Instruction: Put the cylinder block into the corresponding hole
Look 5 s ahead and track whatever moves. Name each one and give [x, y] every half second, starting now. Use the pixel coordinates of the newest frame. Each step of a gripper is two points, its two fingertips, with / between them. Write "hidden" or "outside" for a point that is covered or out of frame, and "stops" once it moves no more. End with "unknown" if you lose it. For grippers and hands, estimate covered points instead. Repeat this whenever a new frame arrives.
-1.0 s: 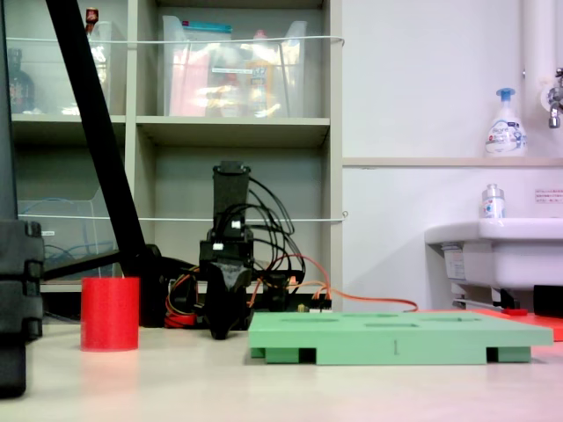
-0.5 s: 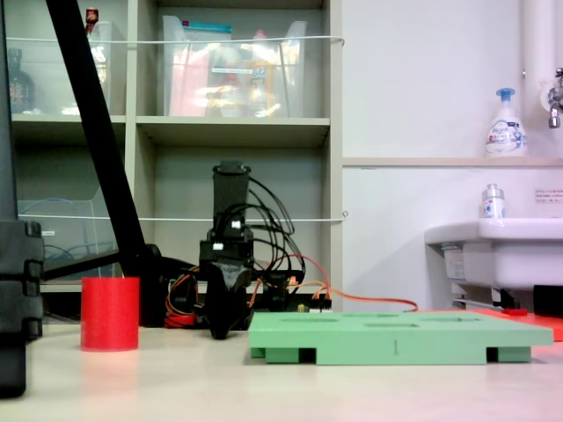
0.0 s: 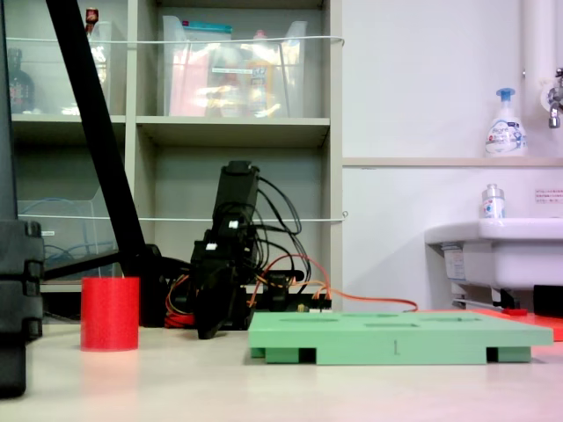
red cylinder block: [110, 314] [110, 314] [110, 314] [110, 314] [110, 314] [110, 314] [109, 314] [116, 315] [119, 315] [122, 316] [164, 260]
black robot gripper: [205, 338]/[203, 334] [155, 248]/[150, 243] [146, 273]/[131, 266] [149, 296]/[116, 287] [142, 309]/[104, 302] [137, 307]/[95, 302] [135, 310]/[91, 306] [141, 310]/[94, 307] [142, 308]/[97, 305] [141, 304]/[101, 303] [188, 248]/[138, 251]

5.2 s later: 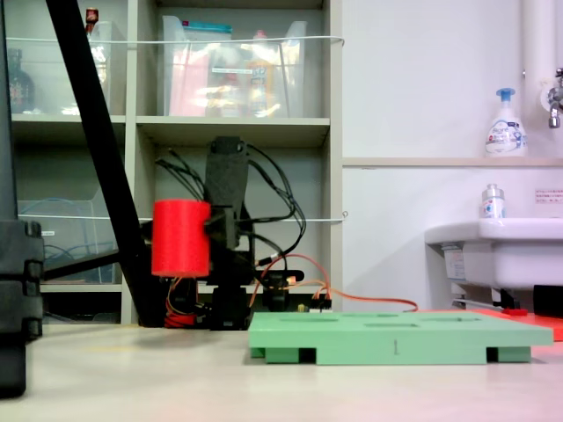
red cylinder block: [181, 238] [288, 229] [300, 256] [305, 279] [309, 289] [311, 302] [310, 312] stops
black robot gripper: [207, 226]/[152, 229] [319, 217]/[257, 220] [333, 243]/[268, 240] [339, 267]/[273, 267] [344, 278]/[278, 279] [344, 276]/[268, 277] [336, 250]/[240, 249] [269, 267]/[226, 264] [223, 301]/[220, 297] [220, 333]/[220, 329] [218, 338]/[218, 334]

